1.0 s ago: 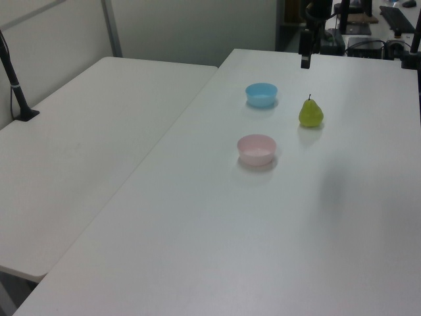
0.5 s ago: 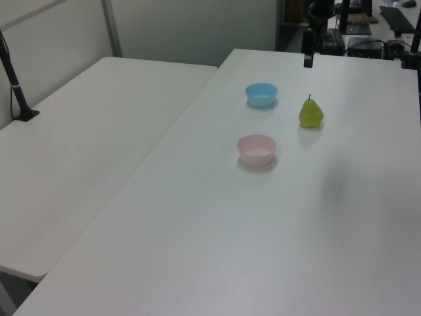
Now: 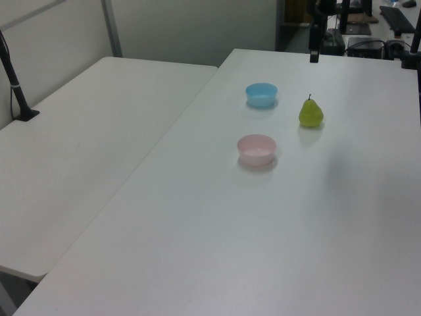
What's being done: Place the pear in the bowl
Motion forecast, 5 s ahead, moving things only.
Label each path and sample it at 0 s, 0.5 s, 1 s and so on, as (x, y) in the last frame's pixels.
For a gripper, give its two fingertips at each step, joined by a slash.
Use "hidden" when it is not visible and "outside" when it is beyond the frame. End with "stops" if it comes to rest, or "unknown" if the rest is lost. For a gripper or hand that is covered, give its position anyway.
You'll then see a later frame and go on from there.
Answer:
green pear: (311, 114) (311, 114) (311, 114) (311, 114) (310, 114) (308, 96) (298, 81) (280, 84) (265, 109) (255, 136) (254, 146)
gripper: (319, 49)/(314, 62) (326, 56)/(321, 69) (322, 86)/(318, 99) (315, 105)/(312, 118) (313, 112)/(311, 121) (313, 98)/(310, 107) (305, 67)/(300, 76) (285, 82)/(278, 92) (270, 106)/(264, 115) (260, 133)/(255, 143) (258, 143)/(253, 154)

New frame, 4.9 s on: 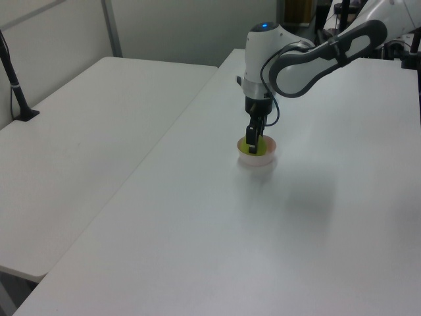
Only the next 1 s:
gripper: (258, 142)/(253, 152) (259, 133)/(251, 148) (276, 100)/(268, 113)

